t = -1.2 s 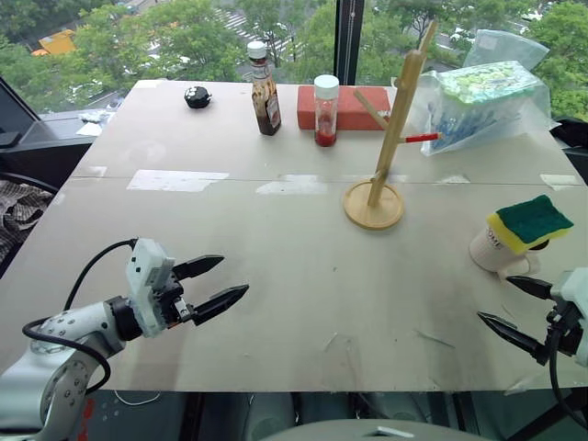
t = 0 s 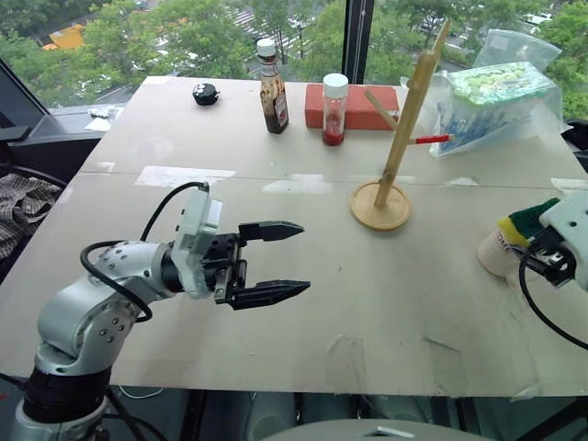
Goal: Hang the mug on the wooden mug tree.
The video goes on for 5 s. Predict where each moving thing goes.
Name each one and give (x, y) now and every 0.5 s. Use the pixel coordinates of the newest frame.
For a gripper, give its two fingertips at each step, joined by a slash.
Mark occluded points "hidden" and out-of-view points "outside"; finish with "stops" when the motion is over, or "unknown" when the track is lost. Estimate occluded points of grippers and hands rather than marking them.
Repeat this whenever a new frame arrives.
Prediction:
pale pink mug with purple interior: (522, 248) (522, 248) (522, 248) (522, 248) (522, 248) (522, 248) (524, 249) (514, 227) (478, 181) (434, 167) (411, 174)
green and yellow sponge: (538, 223) hidden hidden (584, 237) (582, 250) stops
left gripper: (304, 229)/(311, 284) (311, 224)/(317, 279) (320, 217)/(325, 271) (327, 212)/(332, 265) (335, 212)/(336, 263) (338, 214)/(336, 266) (335, 215)/(334, 267) (331, 213)/(334, 263) (315, 208)/(326, 253) (296, 214)/(313, 260) (284, 210)/(308, 251)
right gripper: (537, 226)/(508, 245) outside outside outside (571, 277)/(549, 291) (546, 274)/(521, 279) (549, 268)/(539, 271) (546, 227)/(540, 233) (513, 160)/(509, 171) (459, 143)/(456, 152) (456, 157)/(448, 173)

